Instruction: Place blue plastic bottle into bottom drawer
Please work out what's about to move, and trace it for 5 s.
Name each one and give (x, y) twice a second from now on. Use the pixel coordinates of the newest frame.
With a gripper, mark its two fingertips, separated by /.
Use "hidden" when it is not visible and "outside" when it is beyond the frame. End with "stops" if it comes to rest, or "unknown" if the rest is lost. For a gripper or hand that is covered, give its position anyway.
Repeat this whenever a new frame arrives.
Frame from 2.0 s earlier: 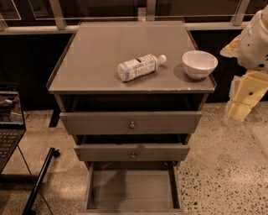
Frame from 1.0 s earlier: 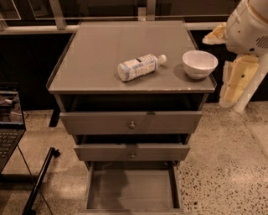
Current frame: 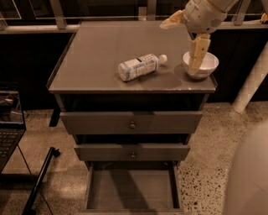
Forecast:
blue plastic bottle: (140, 67) (140, 67) (140, 67) (140, 67) (140, 67) (140, 67) (140, 68) (140, 68) (141, 68) (137, 57) (139, 47)
robot gripper: (160, 26)/(192, 73) (148, 28)/(174, 71) (144, 29)/(167, 71) (138, 36)/(159, 76) (133, 46)/(152, 82) (134, 52)/(151, 81) (136, 58)/(146, 79) (136, 58)/(146, 79) (137, 58)/(146, 79) (134, 48)/(141, 67) (137, 38)/(143, 58)

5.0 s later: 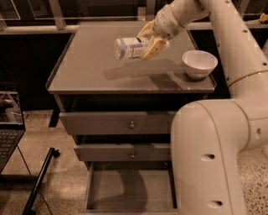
blue plastic bottle: (139, 47) (152, 26) (159, 19) (157, 20) (147, 14) (132, 4) (150, 24) (171, 79) (179, 111) (180, 116) (177, 134)
robot gripper: (137, 38)/(143, 58) (150, 16)/(155, 42) (159, 8)/(162, 39) (156, 8)/(159, 39) (147, 6)/(149, 34) (134, 1)/(136, 26) (157, 8)/(149, 50) (177, 70)/(166, 99) (185, 105)/(174, 127) (185, 110)/(174, 132) (183, 130)/(173, 148)

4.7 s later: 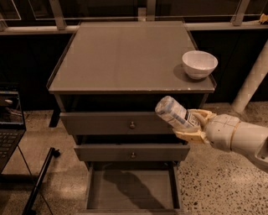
blue plastic bottle: (180, 118) (176, 142) (173, 167) (165, 176) (155, 180) (150, 183) (153, 185) (155, 185) (155, 184) (155, 182) (155, 181)
robot gripper: (186, 112)/(175, 133) (182, 138)/(171, 155) (179, 165)/(168, 177) (170, 173)/(160, 184) (159, 176)/(150, 188) (153, 179)/(145, 191) (157, 181)/(148, 191) (159, 181)/(150, 191) (158, 180)/(151, 188) (158, 178)/(151, 185) (158, 177)/(151, 184)

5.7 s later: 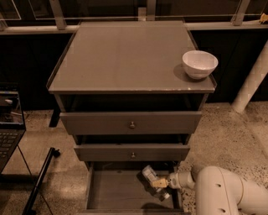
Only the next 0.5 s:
blue plastic bottle: (155, 181) (153, 188)

